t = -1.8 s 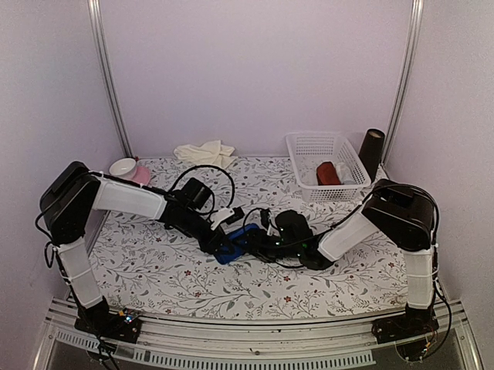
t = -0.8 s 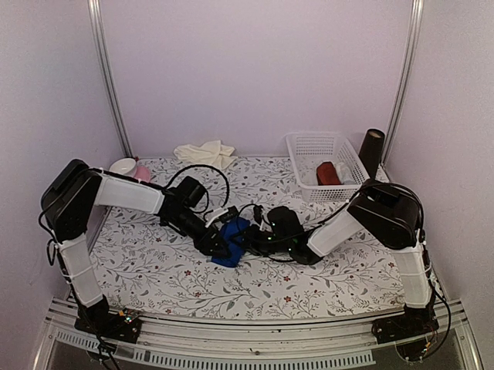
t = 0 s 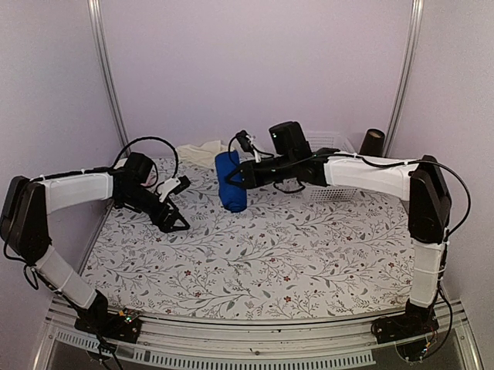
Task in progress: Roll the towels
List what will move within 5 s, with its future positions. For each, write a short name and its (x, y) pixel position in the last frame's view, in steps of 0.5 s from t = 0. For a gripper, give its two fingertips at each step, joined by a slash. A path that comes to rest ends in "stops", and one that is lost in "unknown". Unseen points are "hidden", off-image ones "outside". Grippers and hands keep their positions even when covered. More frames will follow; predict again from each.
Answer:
blue rolled towel: (231, 181) (277, 155) (298, 152) (302, 164) (311, 174) stops
robot's left gripper: (177, 211)/(188, 227) (176, 212)/(187, 229) (176, 215)/(187, 231) (176, 217)/(187, 233) (176, 218)/(187, 234) (176, 220)/(187, 235) (176, 220)/(187, 235) (176, 220)/(187, 235) (176, 220)/(187, 235) (173, 219)/(186, 235) (160, 195)/(175, 212)
robot's right gripper: (228, 179)/(232, 179) (284, 128)/(286, 129) (291, 152)/(293, 153) (304, 162)/(305, 164) (309, 179)/(311, 180) (307, 180)/(314, 183) (306, 177)/(314, 180) (309, 173)/(318, 176) (313, 156)/(321, 157) (307, 173)/(314, 174) (305, 153)/(321, 152)

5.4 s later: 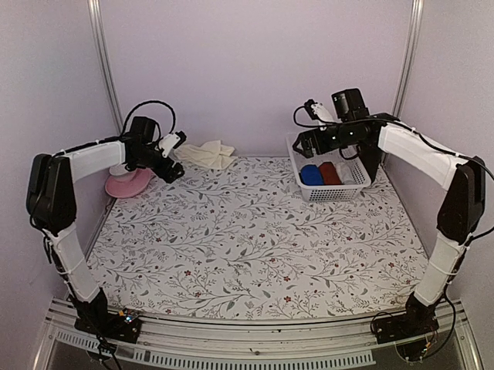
cream towel: (206, 155) (206, 155) (206, 155) (206, 155) (206, 155) (206, 155) (206, 155) (206, 155) (206, 155) (207, 168) (209, 198)
robot's left gripper: (165, 159)/(182, 174) (180, 155)/(198, 166) (187, 156)/(201, 172) (202, 163)/(203, 165) (204, 167)/(204, 167) (210, 151)/(222, 167) (207, 148)/(223, 163) (210, 154)/(224, 168) (212, 166)/(212, 166) (215, 156)/(215, 157) (198, 200)/(198, 200)
robot's right gripper: (293, 148)/(317, 140) (272, 187)/(296, 174) (258, 196)/(283, 182) (250, 203)/(276, 188) (250, 201)/(277, 185) (253, 204)/(279, 188) (250, 207)/(277, 190) (244, 211)/(271, 193) (243, 211)/(269, 193) (243, 208)/(271, 189) (242, 212)/(261, 188)

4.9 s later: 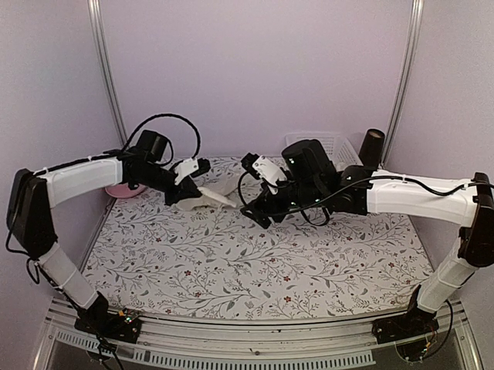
cream towel: (210, 193) (198, 232) (196, 240) (196, 240) (196, 240) (196, 240) (196, 240) (199, 233) stops
robot's left gripper: (201, 194)/(201, 194) (167, 260)/(167, 260) (160, 250)/(161, 273) (168, 242)/(172, 265) (170, 247)/(172, 269) (177, 254)/(179, 271) (184, 260)/(184, 261) (186, 232)/(186, 233) (185, 227)/(185, 227) (182, 223)/(183, 223) (182, 223)/(182, 223)
robot's right gripper: (242, 211)/(262, 187) (237, 233)/(249, 205) (242, 238)/(245, 209) (251, 234)/(249, 207) (251, 229)/(249, 203) (264, 233)/(262, 207) (270, 236)/(270, 209) (251, 238)/(249, 211) (238, 237)/(237, 214) (247, 227)/(248, 212) (252, 226)/(253, 219)

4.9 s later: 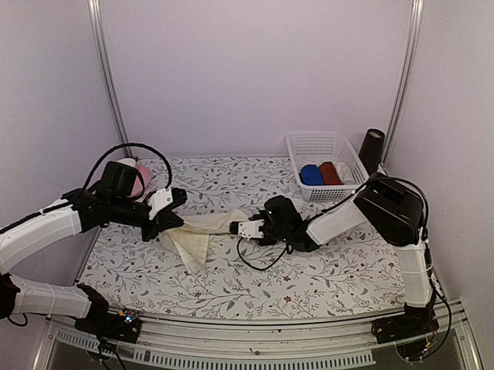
cream towel: (198, 234) (198, 234) (214, 223) (221, 227) (228, 230) (233, 233) (233, 233) (233, 233) (226, 226) (214, 217) (213, 224)
robot's left gripper: (182, 223)/(182, 223) (182, 222)/(182, 222) (195, 223)/(195, 224) (218, 220)/(218, 250) (173, 224)/(179, 255) (162, 227)/(166, 246) (165, 235)/(166, 246) (167, 240)/(167, 244) (157, 209)/(157, 209) (137, 178)/(137, 179) (125, 169)/(125, 169)
robot's right gripper: (251, 226)/(252, 218) (257, 224)/(257, 223) (276, 163)/(277, 162) (309, 200)/(310, 199) (309, 201)/(310, 200) (309, 200)/(310, 200) (310, 200)/(311, 199) (310, 200)/(311, 199) (305, 210)/(306, 209) (297, 213)/(297, 212) (300, 208)/(300, 207)

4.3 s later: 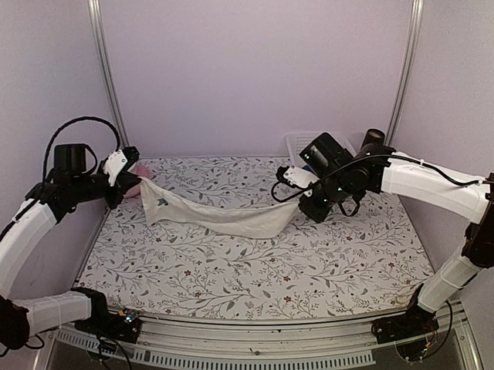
cream towel: (215, 215) (214, 222) (213, 228) (210, 227) (206, 222) (204, 229) (203, 234) stops
robot's left gripper: (139, 179)/(139, 179) (131, 174)/(131, 174) (123, 185)/(123, 185) (137, 207)/(137, 207) (134, 197)/(134, 197) (127, 203)/(127, 203) (130, 223)/(130, 224) (131, 235)/(131, 236) (131, 244)/(131, 244) (133, 249)/(133, 250) (131, 243)/(133, 257)
robot's right gripper: (302, 209)/(303, 208) (296, 207)/(297, 206) (300, 203)/(300, 202) (279, 190)/(279, 189) (273, 195)/(273, 194) (271, 200)/(272, 199) (278, 227)/(278, 226) (277, 234)/(278, 233) (277, 238)/(277, 237) (277, 239)/(278, 237) (278, 244)/(279, 234)

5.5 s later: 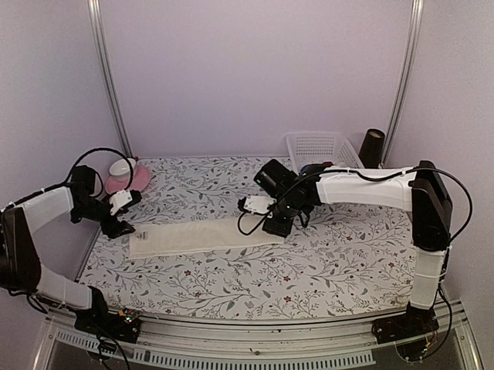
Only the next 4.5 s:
robot's left gripper: (127, 212)/(134, 230) (137, 225)/(140, 229) (137, 230)/(140, 235) (130, 217)/(136, 226) (149, 232)/(152, 237) (144, 230)/(147, 233) (144, 229)/(146, 232) stops
robot's right gripper: (270, 232)/(275, 215) (264, 228)/(268, 221) (266, 234)/(269, 228) (265, 232)/(273, 221) (269, 224)/(282, 217) (269, 217)/(270, 216) (265, 239)/(265, 239) (266, 228)/(267, 228) (268, 218)/(269, 217) (268, 221)/(279, 216)

